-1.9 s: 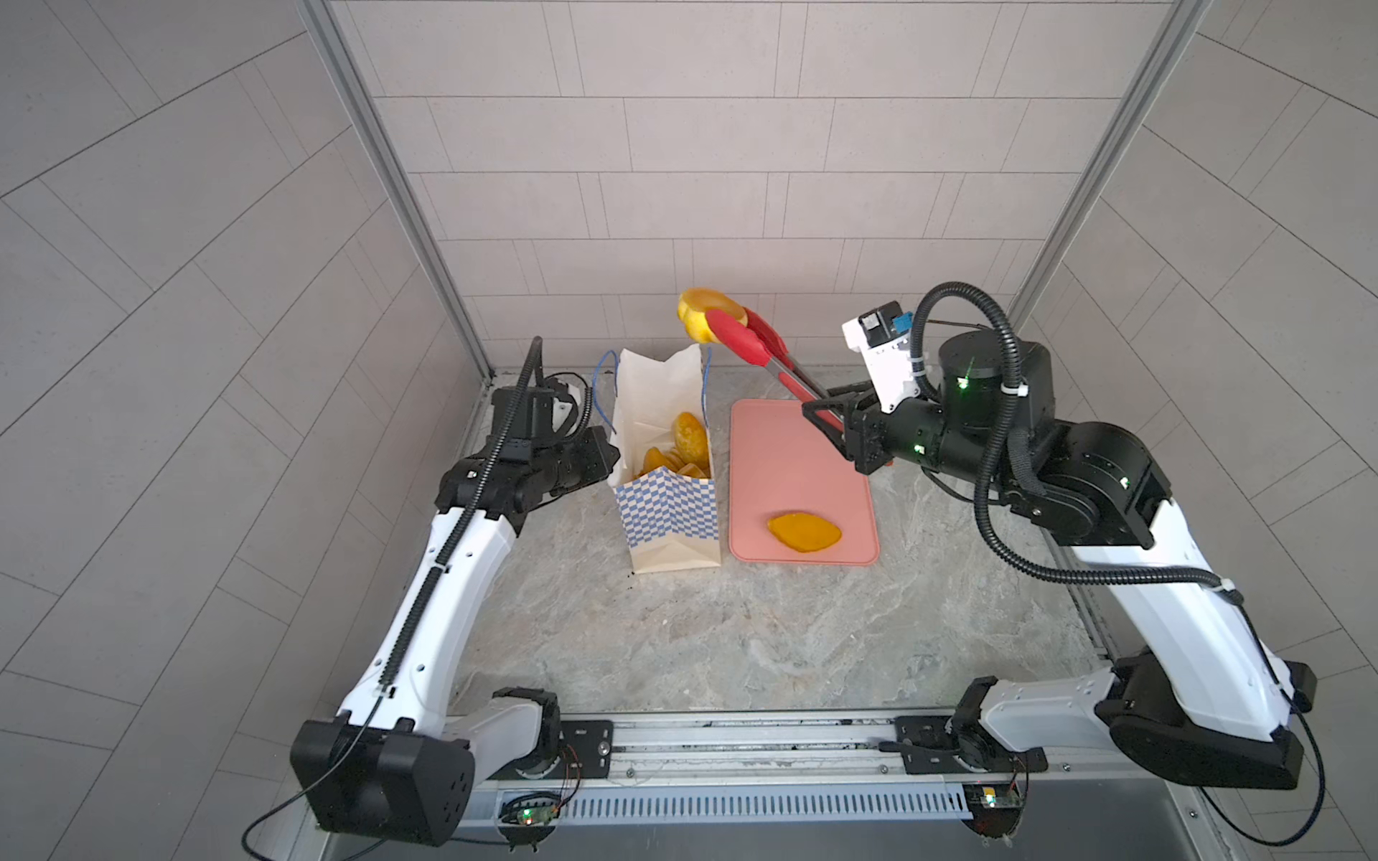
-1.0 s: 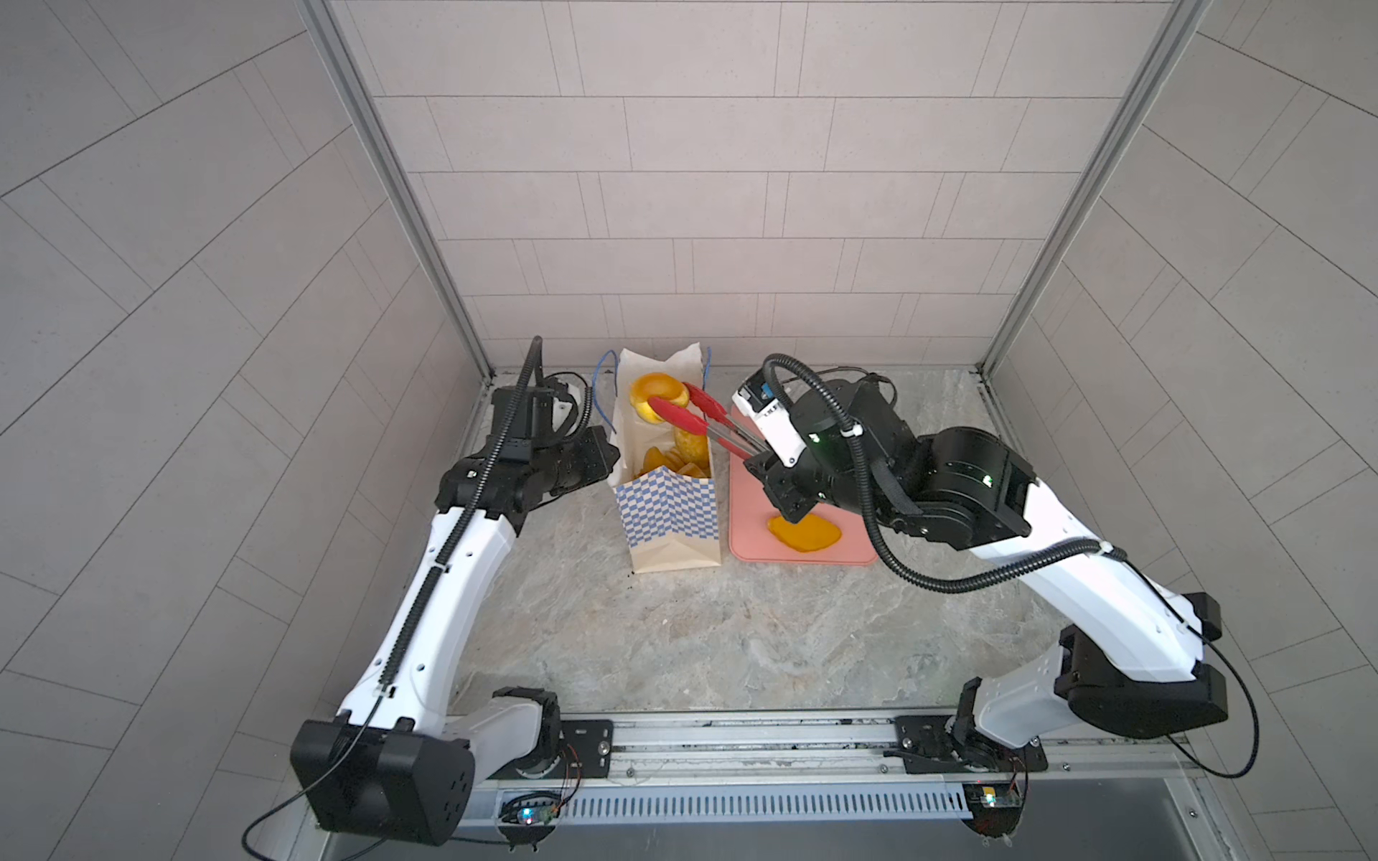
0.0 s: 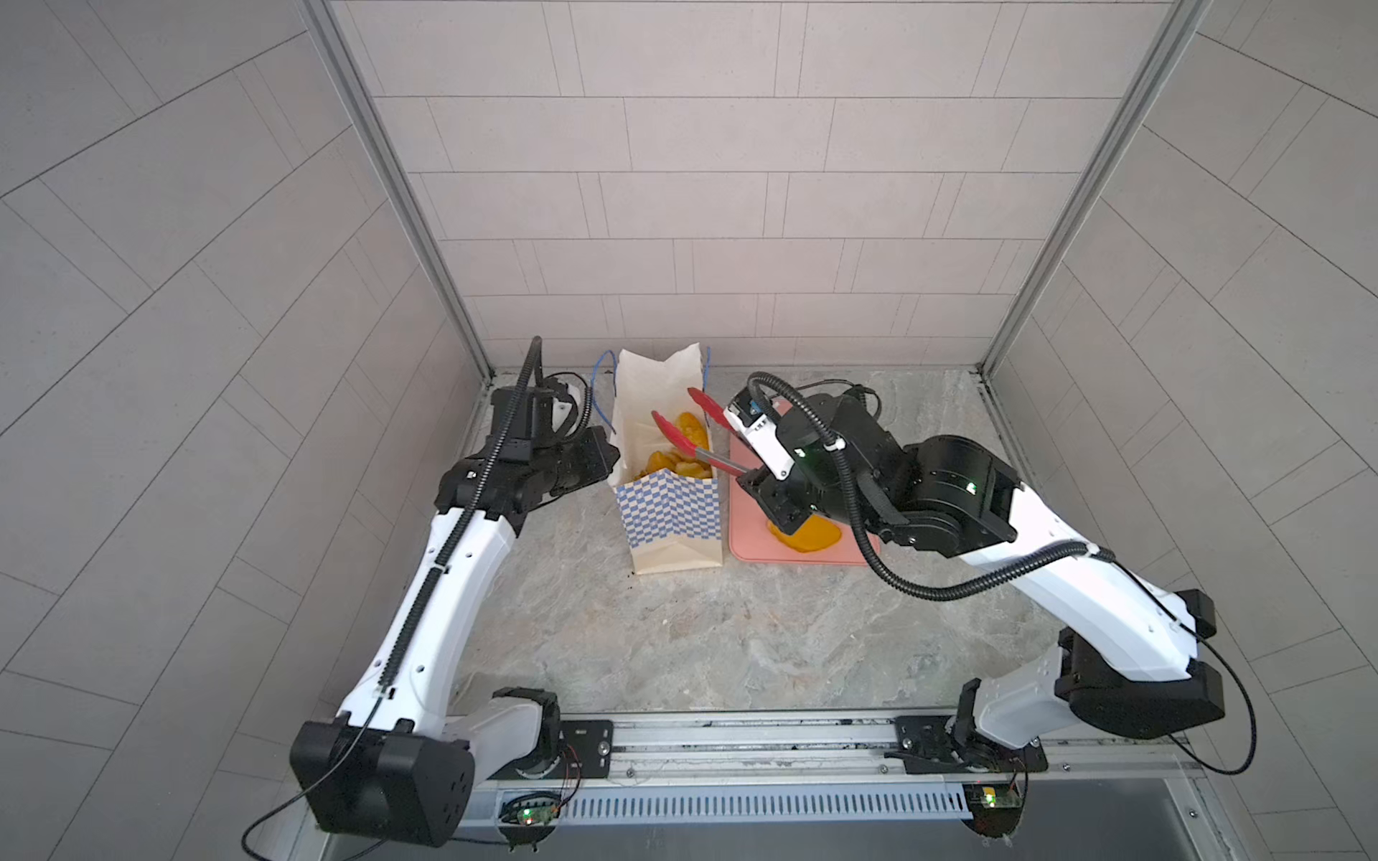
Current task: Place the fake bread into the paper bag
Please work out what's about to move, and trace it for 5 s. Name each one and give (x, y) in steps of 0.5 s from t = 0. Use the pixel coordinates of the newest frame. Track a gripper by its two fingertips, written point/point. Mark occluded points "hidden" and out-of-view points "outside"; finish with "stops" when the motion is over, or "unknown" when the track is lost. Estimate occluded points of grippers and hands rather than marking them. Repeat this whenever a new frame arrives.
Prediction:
long ridged bread: (803, 530) (803, 530) (803, 530) (803, 530) (803, 530) (814, 520) (825, 510) stops
red tongs: (717, 443) (757, 423) (838, 418) (816, 519) (807, 573) (821, 546) (835, 519) (854, 504) (862, 497) (853, 502) (848, 511)
right gripper: (738, 478)/(764, 456) (779, 465)/(806, 448) (855, 463)/(883, 450) (831, 547)/(853, 530) (820, 590)/(838, 577) (826, 559)/(842, 548) (831, 527)/(846, 519) (846, 511)/(862, 504) (853, 502)/(873, 495) (847, 505)/(871, 496) (842, 511)/(859, 501)

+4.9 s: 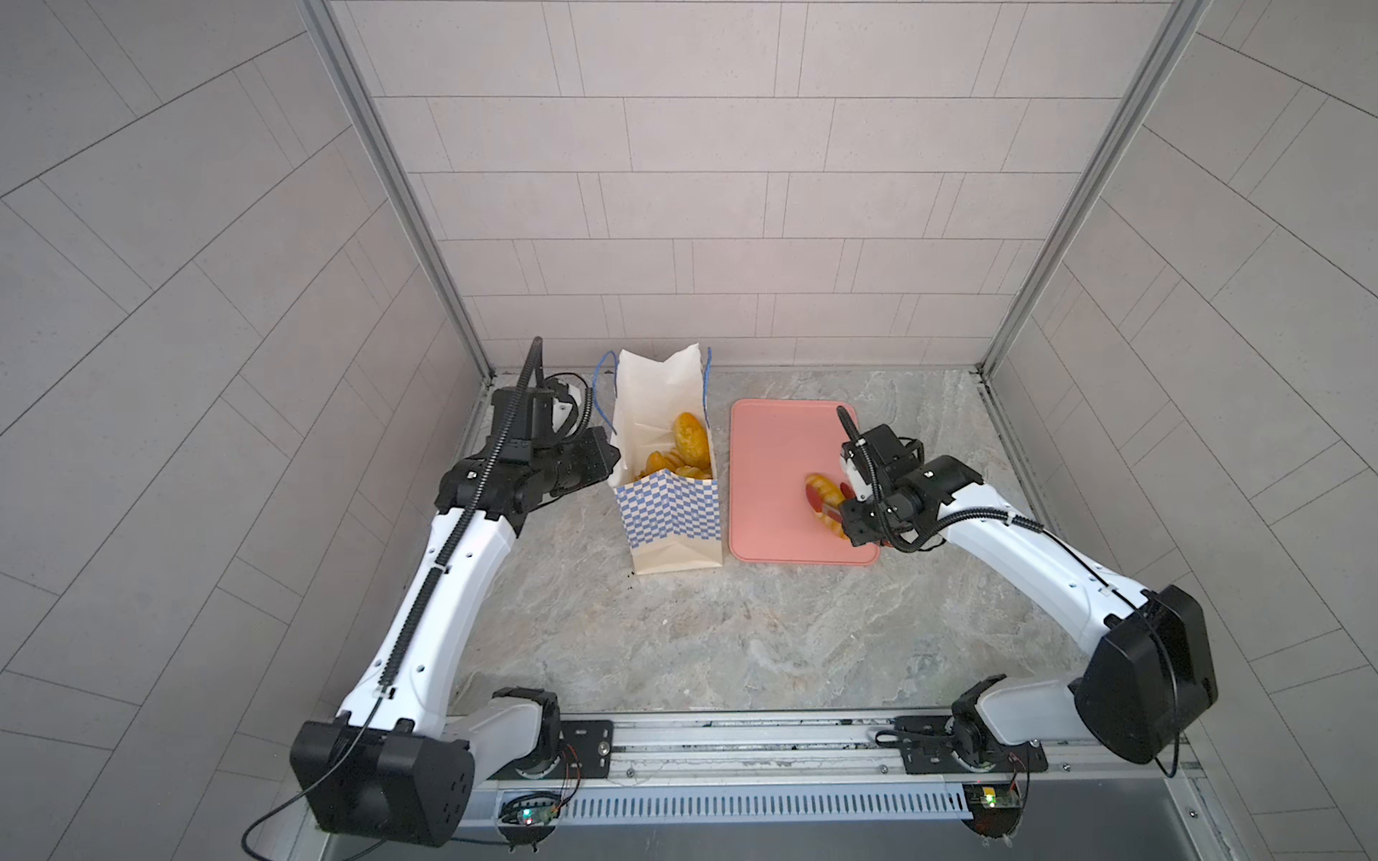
long ridged bread: (829, 504) (830, 499) (834, 463) (843, 396) (851, 351) (819, 338) (762, 340) (699, 363) (671, 387) (666, 407) (676, 452)
red tongs: (848, 512) (847, 508) (852, 476) (869, 421) (880, 385) (855, 376) (804, 378) (734, 394) (697, 415) (689, 436) (688, 441)
right gripper: (842, 512)/(859, 502) (842, 506)/(858, 497) (852, 483)/(867, 472) (871, 440)/(887, 428) (882, 410)/(900, 400) (860, 403)/(878, 393) (814, 409)/(834, 398) (751, 429)/(770, 417) (714, 447)/(733, 434) (694, 465)/(715, 450) (687, 471)/(715, 453)

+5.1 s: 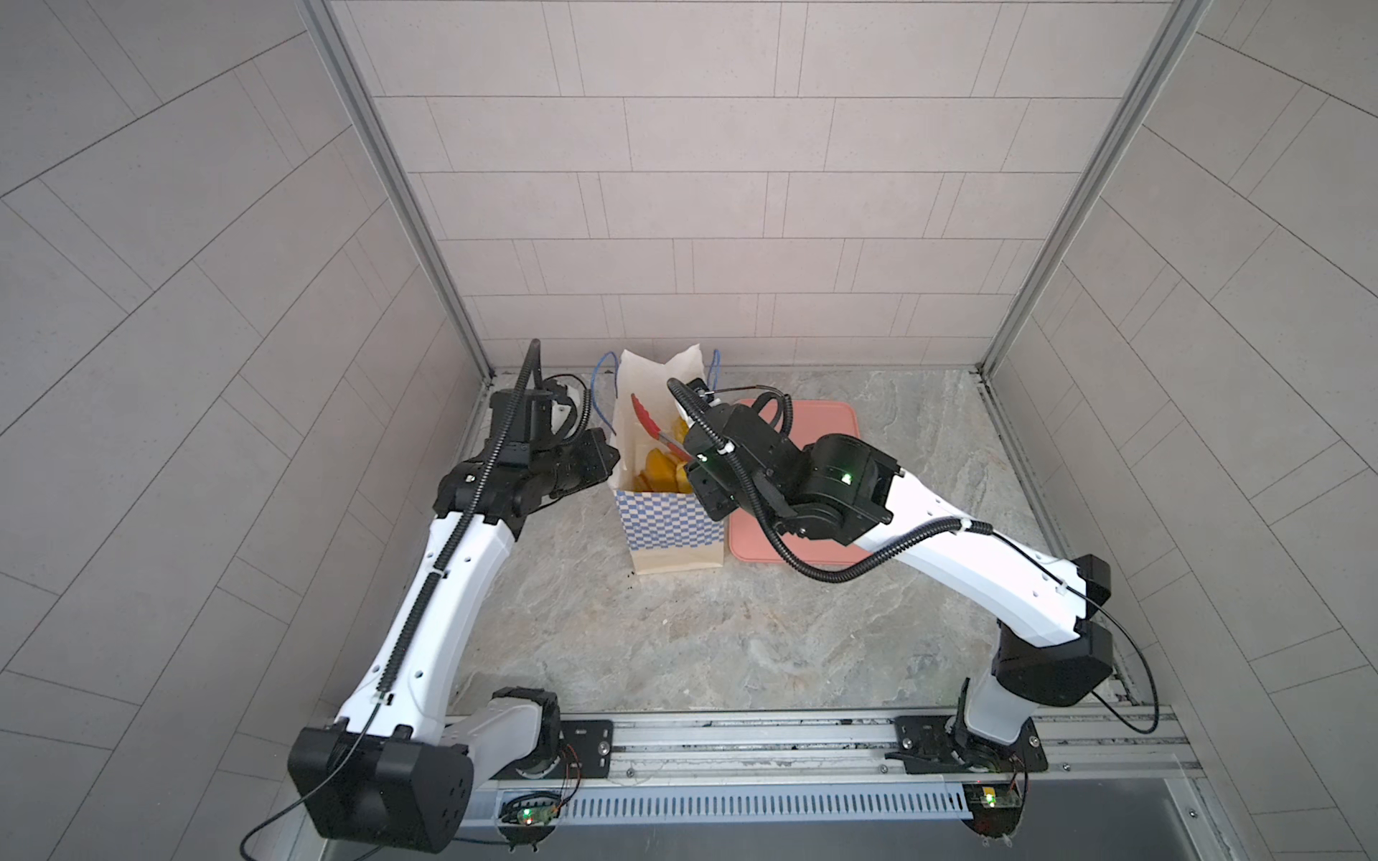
red tongs: (689, 441) (693, 434) (742, 397) (829, 392) (892, 407) (914, 434) (920, 466) (926, 491) stops
left gripper: (618, 458)/(618, 452) (618, 458)/(618, 452) (618, 458)/(618, 452) (631, 457)/(635, 433) (605, 444)/(611, 401) (578, 442)/(575, 400) (552, 447)/(536, 415) (534, 455)/(506, 432) (536, 472)/(502, 445) (558, 495)/(519, 465) (582, 503)/(536, 486)
right gripper: (687, 471)/(717, 452) (694, 464)/(723, 446) (746, 431)/(772, 418) (830, 422)/(858, 415) (884, 423)/(910, 420) (903, 443)/(931, 442) (907, 470)/(939, 471) (904, 496)/(955, 501) (918, 483)/(969, 493) (923, 484)/(968, 493) (904, 504)/(953, 510)

